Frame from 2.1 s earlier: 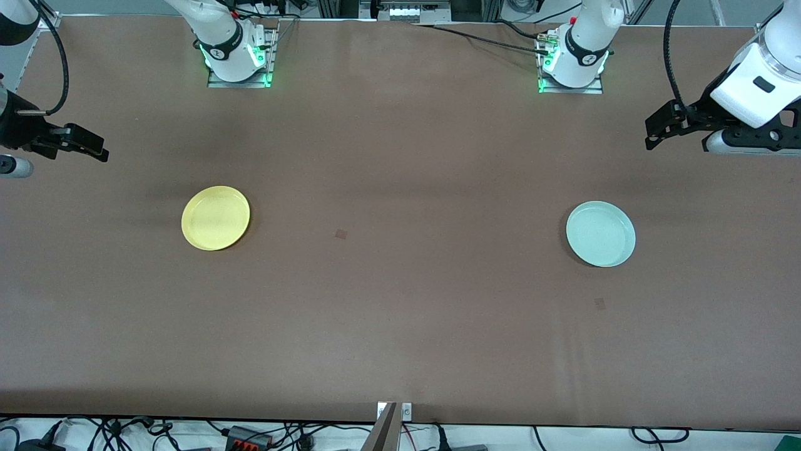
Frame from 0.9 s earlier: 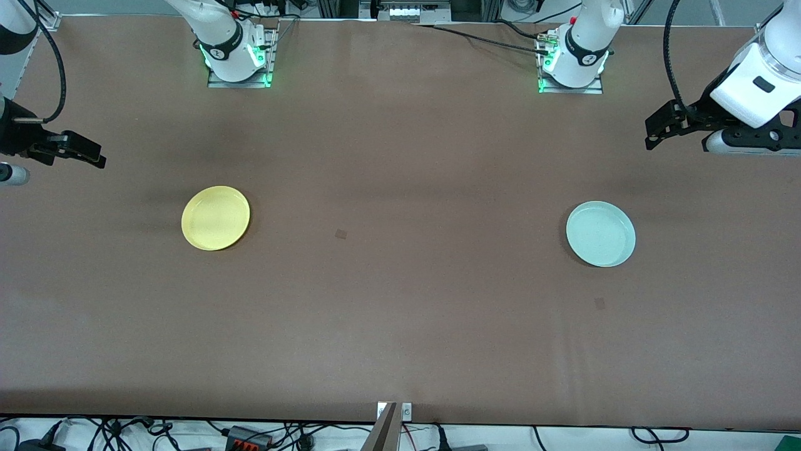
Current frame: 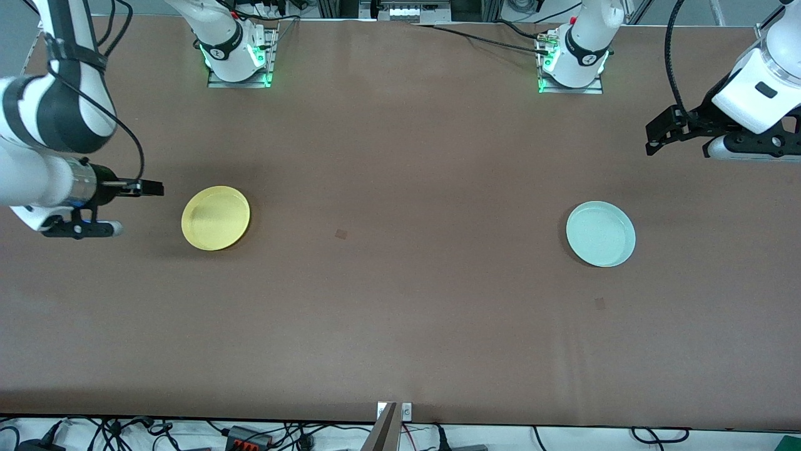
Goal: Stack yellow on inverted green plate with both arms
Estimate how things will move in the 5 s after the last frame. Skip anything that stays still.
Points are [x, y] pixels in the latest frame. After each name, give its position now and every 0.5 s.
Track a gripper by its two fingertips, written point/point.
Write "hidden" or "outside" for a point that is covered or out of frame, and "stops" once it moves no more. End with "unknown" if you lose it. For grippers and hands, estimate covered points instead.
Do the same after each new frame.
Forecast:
pale green plate: [601, 233] [601, 233] [601, 233] [601, 233] [601, 233] [601, 233] [601, 234] [602, 235] [604, 240] [605, 252] [589, 252]
robot's left gripper: [649, 151]/[702, 153] [639, 167]/[689, 169] [643, 192]/[689, 190] [660, 239]/[699, 242] [634, 236]/[668, 241] [623, 235]/[652, 240] [625, 239]/[642, 242] [628, 240]/[633, 242] [637, 249]/[638, 249] [645, 261]/[646, 261] [629, 259]/[631, 259]
robot's right gripper: [117, 190]/[157, 191] [138, 196]/[175, 196] [150, 200]/[185, 201] [157, 206]/[188, 209] [168, 209]/[197, 213] [172, 213]/[197, 216] [173, 212]/[193, 215] [176, 212]/[194, 214] [183, 211]/[190, 212] [185, 212]/[186, 212] [173, 215]/[174, 215]

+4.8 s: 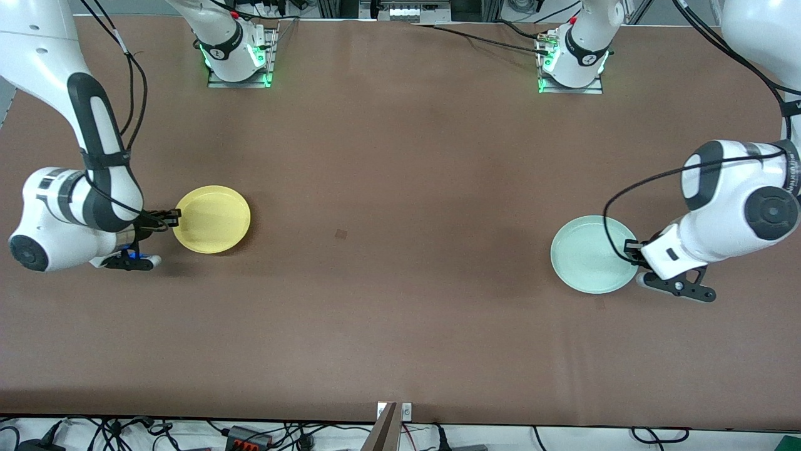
yellow plate: [212, 219] [219, 223] [237, 223] [259, 222] [265, 227] [263, 228] [263, 228] [292, 224] [364, 230] [421, 237] [445, 242]
pale green plate: [595, 254] [566, 245] [530, 234] [503, 230] [496, 229] [460, 233] [453, 243] stops
robot's left gripper: [634, 262]/[635, 262] [607, 249]/[608, 249] [556, 222]/[557, 222] [515, 215]/[516, 215] [506, 212]/[509, 210] [446, 224]/[471, 216] [421, 250]/[456, 241] [463, 263]/[500, 255] [538, 240]/[580, 237] [553, 204]/[599, 202] [561, 202]/[609, 201]
robot's right gripper: [176, 212]/[177, 212] [180, 219]/[181, 219] [199, 218]/[200, 218] [223, 218]/[224, 218] [230, 221]/[230, 221] [227, 222]/[228, 222] [227, 223]/[228, 222] [253, 219]/[254, 219] [330, 221]/[331, 221] [391, 220]/[392, 220] [418, 222]/[419, 223]

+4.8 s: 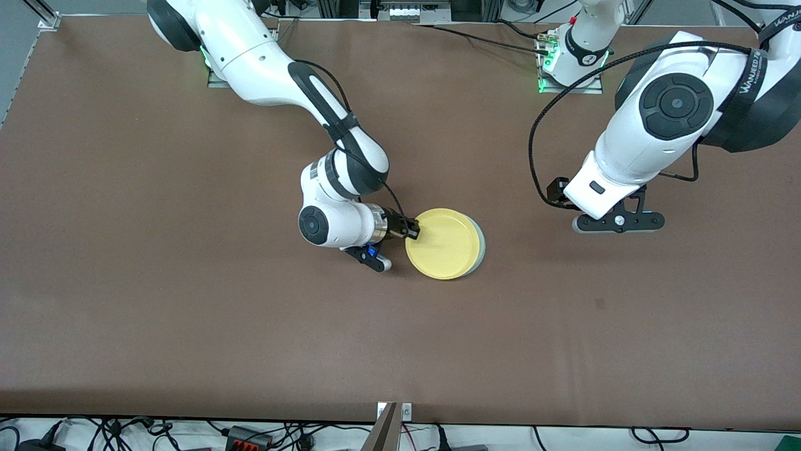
robot's left gripper: [560, 202]/[607, 200] [570, 206]/[619, 203] [569, 205]/[619, 203] [582, 207]/[633, 206] [595, 198]/[645, 200] [635, 180]/[687, 190] [659, 149]/[715, 157] [657, 154]/[712, 162] [665, 159]/[720, 166] stops
robot's right gripper: [414, 223]/[415, 223] [424, 217]/[425, 218] [423, 214]/[429, 218] [384, 227]/[412, 238] [306, 243]/[341, 254] [215, 252]/[252, 263] [109, 246]/[152, 258] [27, 219]/[75, 224] [18, 196]/[68, 200] [29, 171]/[79, 176] [40, 163]/[89, 167]

